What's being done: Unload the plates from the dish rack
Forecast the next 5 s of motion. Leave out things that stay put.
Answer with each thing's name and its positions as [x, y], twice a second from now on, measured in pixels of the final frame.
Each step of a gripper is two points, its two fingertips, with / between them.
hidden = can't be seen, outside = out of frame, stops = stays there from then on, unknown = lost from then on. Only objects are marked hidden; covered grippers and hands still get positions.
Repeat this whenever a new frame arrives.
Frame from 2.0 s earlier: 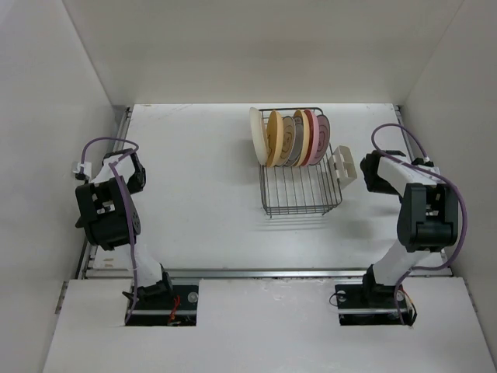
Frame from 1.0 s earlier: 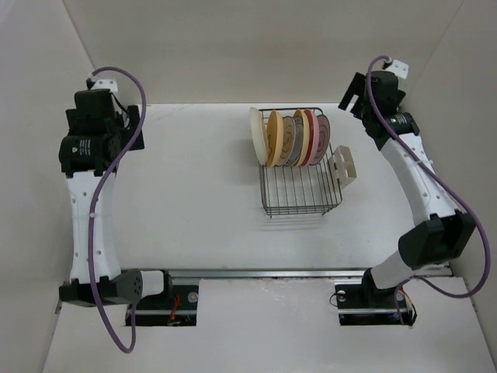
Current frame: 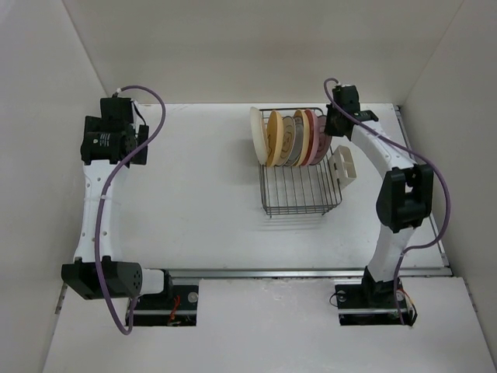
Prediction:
white plate with thin dark rim: [322, 140] [329, 124] [306, 131] [242, 160] [212, 176] [206, 182] [201, 179] [200, 184] [192, 175] stops
robot's left gripper: [93, 154]/[132, 157] [111, 157]/[147, 159] [131, 161]/[166, 163] [152, 161]/[180, 161] [168, 169]/[187, 168] [188, 183]/[190, 182] [180, 180]/[182, 179] [178, 186]/[180, 185] [169, 181]/[171, 179] [157, 185]/[172, 177] [147, 175]/[165, 167]
robot's right gripper: [329, 132]/[329, 132] [335, 121]/[335, 121] [345, 107]/[345, 107] [239, 136]/[239, 136] [220, 162]/[220, 162] [218, 170]/[218, 170] [210, 155]/[226, 149] [285, 98]/[300, 99] [313, 116]/[323, 118] [310, 125]/[321, 126] [320, 129]/[323, 129]

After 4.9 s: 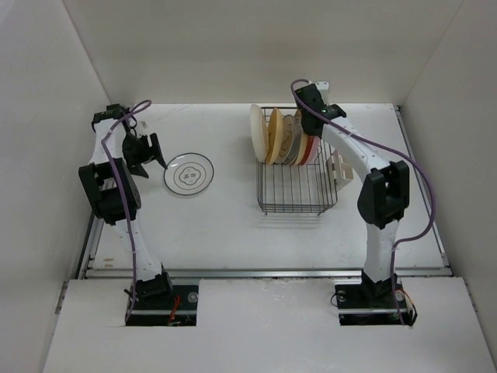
pink plate: [311, 137] [314, 124] [302, 105] [251, 143] [212, 202] [212, 219] stops
yellow plate: [300, 138] [302, 137] [302, 137] [302, 137] [302, 137] [302, 137] [302, 137] [302, 137] [302, 137] [305, 137] [310, 138]
robot's left gripper: [149, 176]/[167, 168] [146, 177]/[164, 169] [141, 174]/[159, 166] [119, 176]/[138, 166] [120, 177]/[139, 167] [120, 178]/[139, 168] [119, 178]/[138, 168] [116, 177]/[136, 167] [116, 180]/[136, 171] stops
robot's right gripper: [319, 130]/[322, 130] [328, 117]/[331, 117] [351, 101]/[354, 102] [251, 115]/[254, 113] [218, 200]/[220, 198] [218, 205]/[220, 203] [219, 207]/[228, 199] [225, 125]/[250, 117] [304, 116]/[320, 118] [310, 128]/[314, 129] [318, 126]/[320, 126]

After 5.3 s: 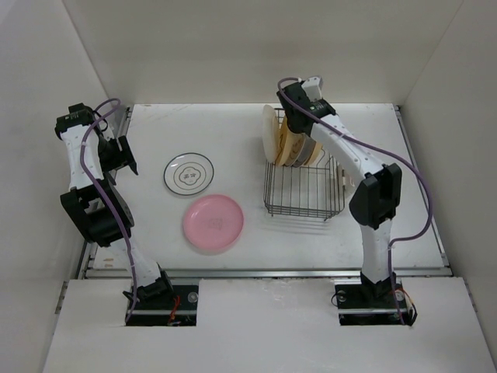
yellow plate: [312, 138] [325, 114] [295, 115] [243, 124] [213, 176] [209, 221] [211, 218] stops
robot's right gripper: [325, 125]/[326, 124] [337, 105]/[338, 105] [353, 91]/[354, 91] [293, 88]/[294, 88] [211, 171]/[211, 170] [217, 200]/[218, 199] [222, 191]/[222, 191] [218, 198]/[229, 187] [261, 98]/[284, 97] [314, 133]/[324, 136] [322, 139]/[322, 139]

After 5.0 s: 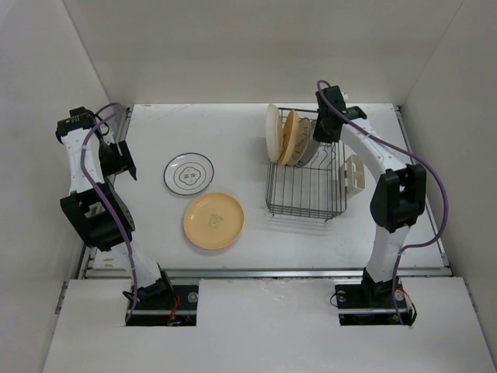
white plate with green patterned rim: [310, 143] hidden hidden [211, 121] [193, 156] [189, 157] [179, 160] [187, 168] [190, 172] stops
robot's left gripper: [115, 188]/[136, 179] [115, 188]/[136, 179] [139, 171]/[159, 164] [160, 160]/[179, 156] [170, 164]/[177, 163] [168, 162]/[170, 161] [163, 170]/[165, 169] [163, 178]/[172, 175] [157, 182]/[172, 179] [145, 173]/[161, 171] [143, 175]/[160, 173]
robot's right gripper: [321, 140]/[321, 140] [339, 112]/[339, 112] [333, 90]/[333, 90] [220, 126]/[220, 126] [205, 146]/[205, 146] [199, 147]/[211, 141] [229, 103]/[251, 98] [264, 104]/[291, 104] [303, 108]/[325, 113] [305, 130]/[320, 135] [313, 133]/[313, 133]

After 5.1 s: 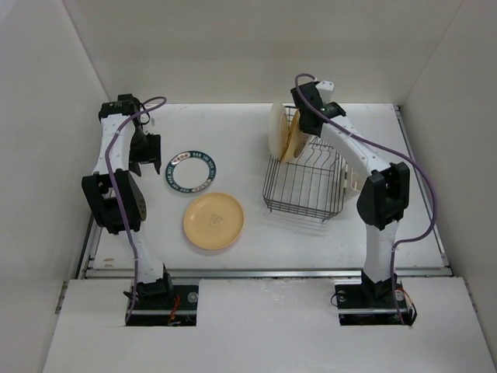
white plate with thin dark rim: [304, 134] [283, 117] [242, 105] [208, 146] [192, 160] [189, 157] [187, 166] [189, 169] stops
yellow plate: [293, 135] [293, 135] [293, 135] [293, 135] [293, 135] [293, 135] [293, 135] [293, 135] [293, 131] [288, 127] [285, 125]
cream plate: [278, 130] [278, 130] [278, 130] [278, 130] [278, 130] [278, 130] [278, 130] [278, 130] [278, 125] [274, 122] [270, 122]
wire dish rack: [309, 162] [309, 162] [309, 162] [309, 162] [309, 162] [309, 162] [309, 162] [309, 162] [307, 159] [306, 153] [307, 149]
robot's left gripper: [142, 175]/[159, 173] [146, 171]/[164, 168] [167, 154]/[186, 150] [168, 157]/[186, 153] [179, 159]/[182, 159] [166, 153]/[169, 152] [170, 166]/[172, 165] [162, 174]/[173, 170] [159, 182]/[172, 179] [154, 177]/[168, 174] [152, 179]/[166, 176]
robot's right gripper: [315, 128]/[315, 128] [344, 106]/[344, 106] [256, 98]/[256, 98] [206, 150]/[206, 150] [208, 151]/[208, 151] [211, 133]/[228, 130] [264, 101]/[290, 103] [347, 131]/[366, 139] [348, 147]/[350, 148] [344, 136]/[344, 136] [335, 119]/[340, 118]

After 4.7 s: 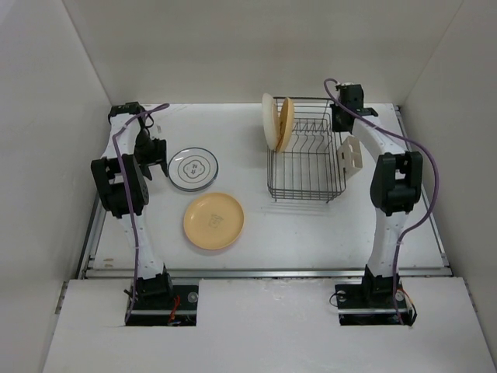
yellow plate: [285, 125] [284, 124] [284, 124] [285, 125] [288, 120] [302, 102] [261, 94] [223, 188] [213, 218] stops
robot's left gripper: [153, 179]/[167, 175] [152, 179]/[166, 176] [151, 177]/[165, 174] [149, 176]/[163, 173] [147, 176]/[162, 173] [146, 176]/[161, 173] [144, 176]/[159, 172] stops
robot's right gripper: [338, 127]/[338, 127] [333, 109]/[352, 107] [285, 89]/[307, 86] [291, 120]/[300, 120] [299, 113]/[302, 112] [312, 98]/[315, 98] [279, 82]/[283, 80] [222, 197]/[223, 196] [222, 193]/[234, 181] [233, 126]/[257, 120] [262, 111]/[283, 111]

